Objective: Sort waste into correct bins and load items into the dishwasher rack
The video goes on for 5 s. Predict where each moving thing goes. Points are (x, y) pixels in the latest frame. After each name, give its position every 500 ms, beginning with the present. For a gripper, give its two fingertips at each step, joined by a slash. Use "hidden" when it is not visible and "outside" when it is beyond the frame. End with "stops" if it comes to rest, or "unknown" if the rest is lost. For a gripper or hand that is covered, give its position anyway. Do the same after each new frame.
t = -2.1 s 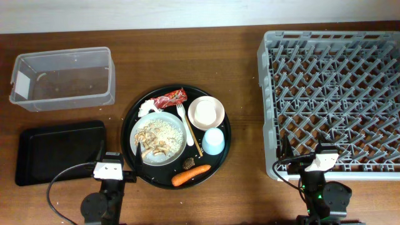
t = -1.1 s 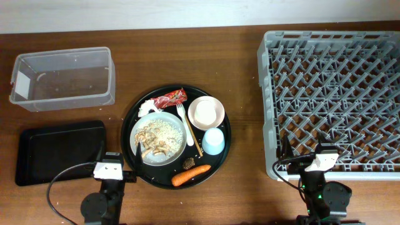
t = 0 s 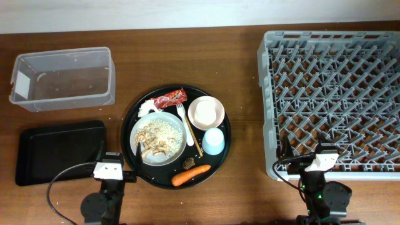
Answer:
light blue cup: (213, 141) (213, 141) (213, 141) (213, 141) (213, 141) (215, 141) (267, 121) (345, 97) (355, 107) (364, 117) (368, 121)
robot's right gripper: (286, 136)/(318, 134) (266, 149)/(289, 130) (272, 92)/(295, 80) (196, 121)/(225, 109) (200, 143)/(227, 134) (205, 139)/(223, 135) (225, 112)/(244, 110) (390, 97)/outside (361, 81)/(384, 104) (191, 103)/(218, 93) (197, 116)/(219, 109)

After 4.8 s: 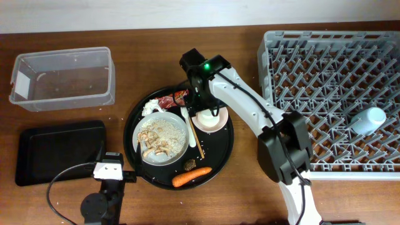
white cup: (208, 114) (208, 114) (225, 113) (300, 117) (375, 122) (390, 123) stops
robot's right gripper: (194, 113)/(218, 105) (199, 117)/(218, 112) (210, 92)/(228, 89) (372, 59)/(392, 70) outside outside outside outside outside (367, 58)/(373, 64) (184, 107)/(201, 99)

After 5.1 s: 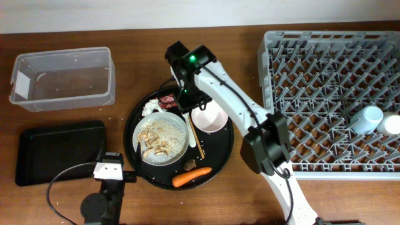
pink bowl: (209, 115) (209, 115) (209, 112) (290, 64) (305, 67) (321, 69) (331, 72) (333, 74) (358, 88) (364, 92) (364, 92)
robot's right gripper: (184, 111)/(198, 105) (188, 116)/(197, 115) (193, 115)/(193, 115) (284, 56)/(284, 56) (326, 59)/(326, 59) (328, 59)/(328, 59) (330, 64)/(330, 64) (331, 68)/(331, 68) (362, 68)/(377, 85) (290, 61)/(308, 69) (184, 102)/(211, 90)

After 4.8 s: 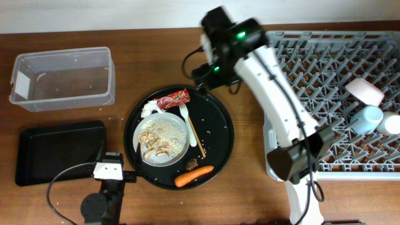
robot's left gripper: (104, 141)/(138, 143) (104, 141)/(138, 143) (104, 141)/(138, 143) (104, 141)/(138, 143) (108, 137)/(143, 142) (136, 112)/(164, 130) (170, 114)/(197, 131) (182, 133)/(197, 140) (181, 142)/(194, 148) (182, 145)/(191, 149) (184, 146)/(188, 148)
robot's right gripper: (201, 90)/(230, 80) (182, 113)/(208, 103) (203, 96)/(229, 97) (245, 71)/(273, 75) (287, 64)/(316, 73) stops

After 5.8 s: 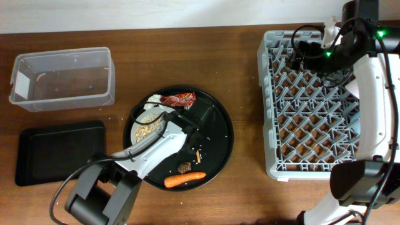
grey plate: (159, 133) (160, 133) (155, 130) (140, 122) (105, 121) (75, 129) (67, 133) (65, 128) (62, 127) (59, 125) (56, 121)
rice and food scraps: (157, 133) (159, 133) (153, 129) (138, 122) (102, 124) (74, 138) (69, 151) (68, 155) stops
robot's left gripper: (184, 142)/(184, 142) (185, 144)/(185, 144) (184, 140)/(184, 140) (167, 127)/(167, 127) (135, 115)/(135, 115) (98, 110)/(98, 110) (76, 115)/(76, 115) (67, 112)/(67, 112) (51, 112)/(51, 112) (45, 115)/(45, 115) (48, 112)/(48, 112)

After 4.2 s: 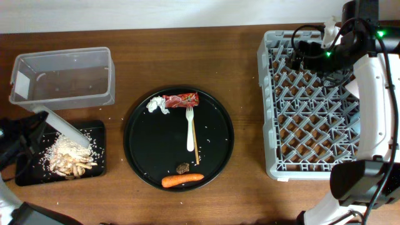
grey plate: (61, 127) (58, 123) (73, 124) (116, 130) (151, 134) stops
robot's left gripper: (47, 113)/(47, 113) (46, 117)/(46, 117) (97, 101)/(97, 101) (177, 128)/(177, 128) (173, 128)/(175, 128) (170, 125)/(171, 125) (140, 126)/(140, 126) (64, 149)/(83, 121) (168, 148)/(192, 144) (170, 170)/(191, 164) (171, 170)/(188, 164)

